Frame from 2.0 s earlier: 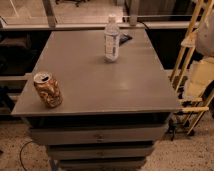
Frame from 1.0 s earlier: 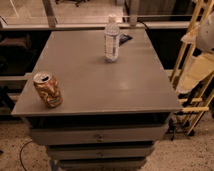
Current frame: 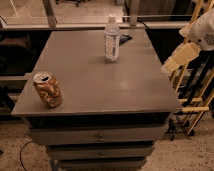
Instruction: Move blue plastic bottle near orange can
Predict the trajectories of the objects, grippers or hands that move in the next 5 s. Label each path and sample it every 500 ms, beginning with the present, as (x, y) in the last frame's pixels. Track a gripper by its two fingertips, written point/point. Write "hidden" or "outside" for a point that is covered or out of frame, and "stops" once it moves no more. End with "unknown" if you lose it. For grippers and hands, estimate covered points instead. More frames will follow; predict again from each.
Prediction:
clear plastic bottle with blue label: (112, 40) (112, 40) (112, 40) (112, 40) (112, 40) (112, 40) (112, 40) (111, 40) (111, 40) (113, 34) (115, 30)
robot gripper with yellow fingers: (164, 70)/(180, 32) (151, 68)/(170, 35) (134, 60)/(157, 33) (123, 53)/(144, 28) (114, 49)/(135, 27) (110, 48)/(128, 27) (106, 47)/(122, 27) (106, 44)/(117, 29) (105, 40)/(111, 31) (108, 35)/(113, 25) (110, 31)/(116, 20)

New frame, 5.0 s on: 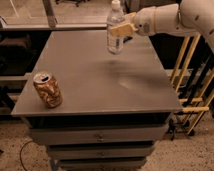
clear plastic bottle with blue label: (115, 30) (107, 36) (95, 45) (87, 52) (86, 55) (81, 62) (74, 66) (71, 68) (68, 70) (66, 71) (65, 72)
robot gripper with yellow fingers: (110, 31)/(116, 20) (101, 37)/(107, 26) (90, 47)/(95, 34) (83, 54)/(88, 40) (81, 57)/(86, 43) (75, 64)/(81, 49) (69, 69)/(74, 53) (66, 71)/(71, 55) (64, 72)/(69, 56) (62, 73)/(67, 56) (62, 75)/(66, 56)

